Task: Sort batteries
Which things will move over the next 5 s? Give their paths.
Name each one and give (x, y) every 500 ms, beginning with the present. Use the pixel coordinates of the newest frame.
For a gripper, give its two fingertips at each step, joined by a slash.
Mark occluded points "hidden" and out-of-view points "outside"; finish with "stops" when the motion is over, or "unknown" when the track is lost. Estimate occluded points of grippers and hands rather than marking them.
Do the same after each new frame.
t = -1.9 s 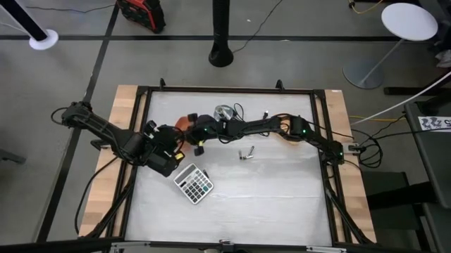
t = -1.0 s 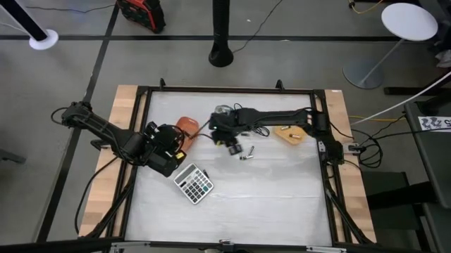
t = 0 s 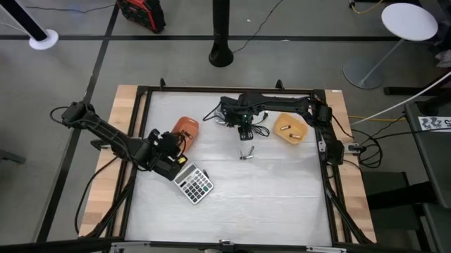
small black battery: hidden hidden hidden hidden hidden hidden hidden (216, 167) (218, 182) hidden hidden
robot's right gripper: (242, 131)/(241, 124) (245, 136)/(245, 129) (245, 135)/(245, 135) (243, 134)/(243, 134) (222, 132)/(222, 132) (191, 126)/(191, 126) (190, 134)/(189, 130) (195, 131)/(194, 123) (226, 171)/(224, 166) (229, 189)/(226, 184) (226, 188)/(224, 182)

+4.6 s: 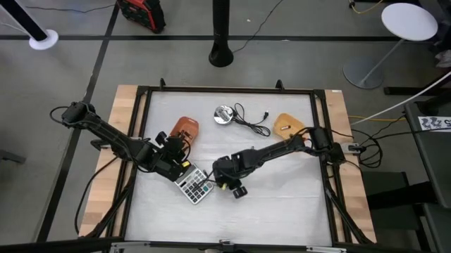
robot's left gripper: (186, 144)/(189, 146) (186, 144)/(189, 146) (186, 144)/(189, 146) (186, 144)/(189, 146) (186, 144)/(189, 146) (186, 144)/(189, 146) (186, 144)/(189, 146) (183, 139)/(185, 142) (181, 137)/(183, 140) (186, 142)/(189, 144) (194, 160)/(196, 162)
robot's right gripper: (227, 186)/(224, 180) (226, 188)/(224, 182) (221, 188)/(220, 183) (218, 185)/(217, 179) (218, 183)/(217, 177) (216, 179)/(216, 179) (211, 174)/(211, 173) (196, 146)/(196, 146) (187, 132)/(187, 129) (198, 145)/(198, 137) (211, 178)/(208, 171)

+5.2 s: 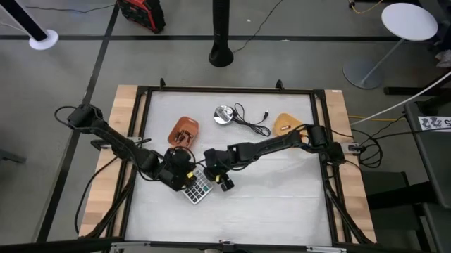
white calculator: (194, 183) (194, 183) (192, 183) (188, 184) (184, 184) (180, 184) stops
robot's left gripper: (194, 163)/(196, 166) (200, 177)/(202, 180) (197, 183)/(199, 185) (189, 182)/(191, 185) (184, 181)/(186, 184) (184, 180)/(186, 183) stops
robot's right gripper: (210, 181)/(207, 173) (210, 178)/(207, 171) (211, 178)/(207, 171) (211, 178)/(207, 171) (207, 174)/(208, 166) (204, 171)/(207, 164) (205, 174)/(208, 166) (206, 177)/(209, 170) (208, 178)/(211, 171) (207, 175)/(209, 172) (205, 172)/(206, 171)

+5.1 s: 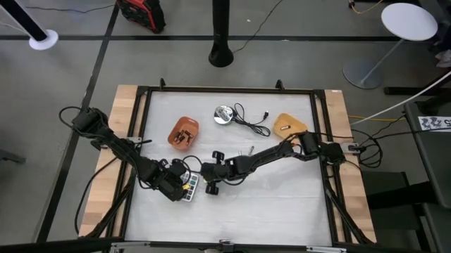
robot's left gripper: (181, 179)/(183, 181) (181, 178)/(183, 181) (181, 178)/(183, 181) (182, 179)/(184, 182) (186, 180)/(188, 183) (205, 164)/(206, 167) (220, 151)/(222, 154) (238, 151)/(238, 156) (243, 145)/(244, 151) stops
robot's right gripper: (205, 172)/(205, 171) (197, 158)/(197, 157) (191, 135)/(191, 134) (188, 132)/(190, 128) (201, 134)/(203, 127) (233, 141)/(233, 134) (257, 135)/(257, 127) (277, 142)/(277, 135) (261, 152)/(260, 145) (250, 159)/(249, 152) (248, 161)/(247, 155)

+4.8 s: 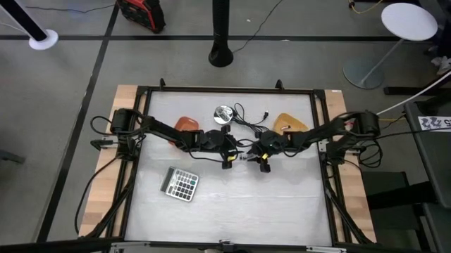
silver battery: (247, 157) (247, 157) (247, 157) (254, 153) hidden hidden hidden hidden (284, 126) stops
robot's left gripper: (243, 145)/(243, 151) (243, 145)/(243, 151) (243, 145)/(243, 151) (242, 146)/(242, 152) (240, 147)/(240, 152) (240, 147)/(241, 152) (240, 147)/(241, 152) (240, 146)/(241, 152) (240, 147)/(241, 152) (241, 147)/(241, 153) (218, 143)/(218, 149)
robot's right gripper: (248, 160)/(247, 154) (248, 162)/(247, 156) (247, 159)/(247, 157) (249, 157)/(249, 156) (267, 139)/(267, 138) (281, 129)/(282, 127) (281, 129)/(283, 124) (266, 143)/(267, 137) (255, 154)/(255, 148) (254, 156)/(254, 151) (254, 154)/(254, 153)

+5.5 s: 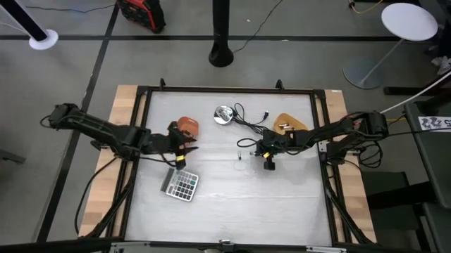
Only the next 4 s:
robot's left gripper: (197, 140)/(199, 146) (186, 145)/(188, 151) stops
robot's right gripper: (255, 153)/(255, 153) (264, 146)/(264, 146) (255, 143)/(255, 142) (243, 132)/(244, 129) (237, 131)/(239, 129) (230, 129)/(232, 126) (229, 126)/(232, 124) (225, 132)/(228, 130) (227, 135)/(230, 133)

